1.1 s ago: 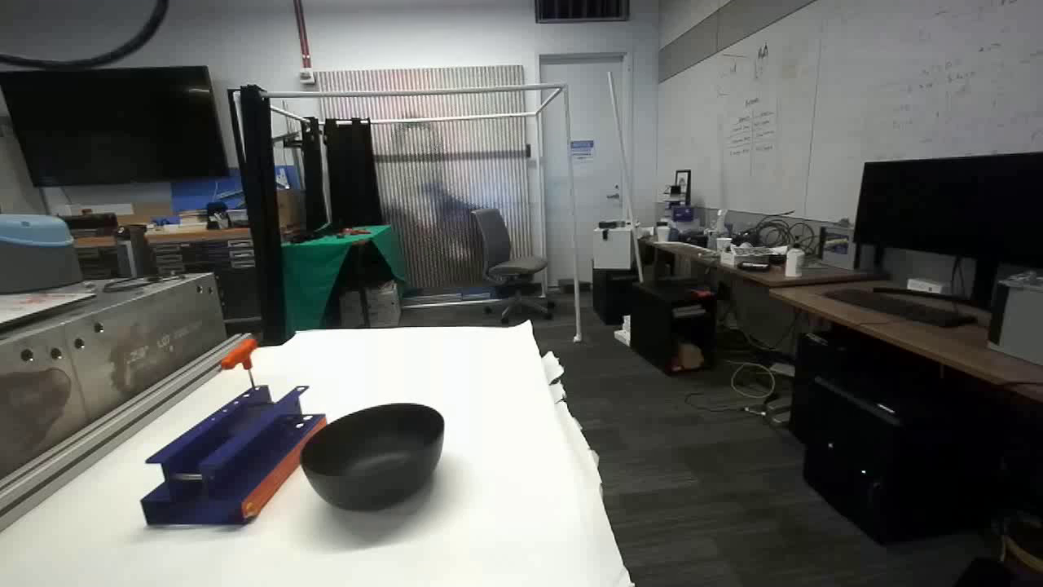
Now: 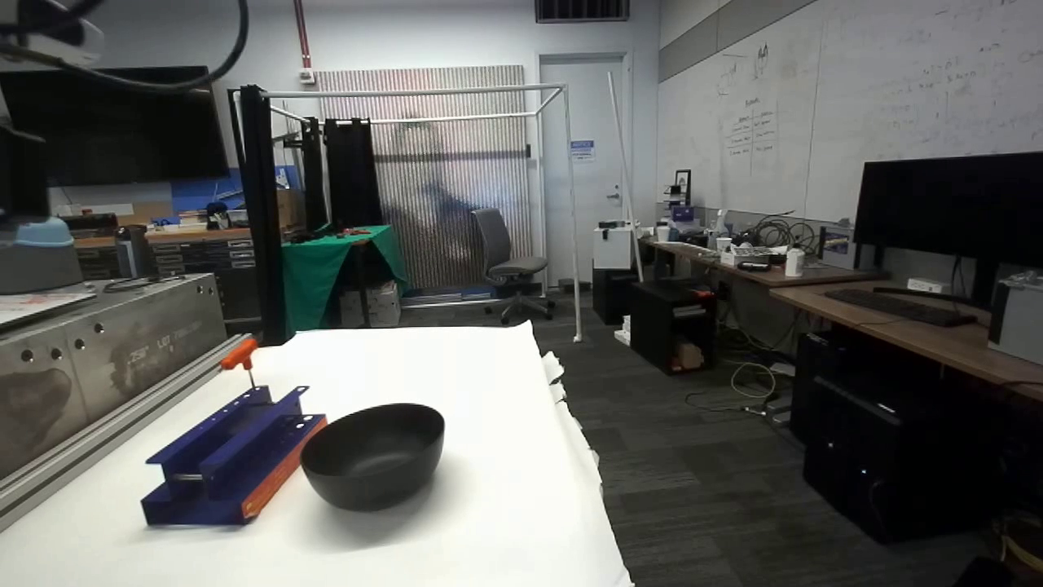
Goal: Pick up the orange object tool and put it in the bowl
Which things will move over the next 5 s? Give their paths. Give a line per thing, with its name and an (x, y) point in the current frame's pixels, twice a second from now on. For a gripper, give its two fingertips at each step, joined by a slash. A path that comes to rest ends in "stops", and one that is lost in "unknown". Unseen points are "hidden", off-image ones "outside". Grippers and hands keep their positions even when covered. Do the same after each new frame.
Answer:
orange T-handle hex key: (244, 367) (244, 367) (244, 367) (244, 367) (244, 367) (237, 364) (221, 301) (271, 289) (324, 343) (342, 407) (341, 437)
gripper: outside (190, 276)/(109, 273) (270, 307)/(209, 311) (290, 339)/(234, 343) (284, 359)/(240, 363) (248, 364)/(235, 365) (222, 289)/(208, 290) (281, 264)/(271, 267) (342, 340)/(334, 345) (344, 406)/(335, 408) (315, 389)/(285, 387)

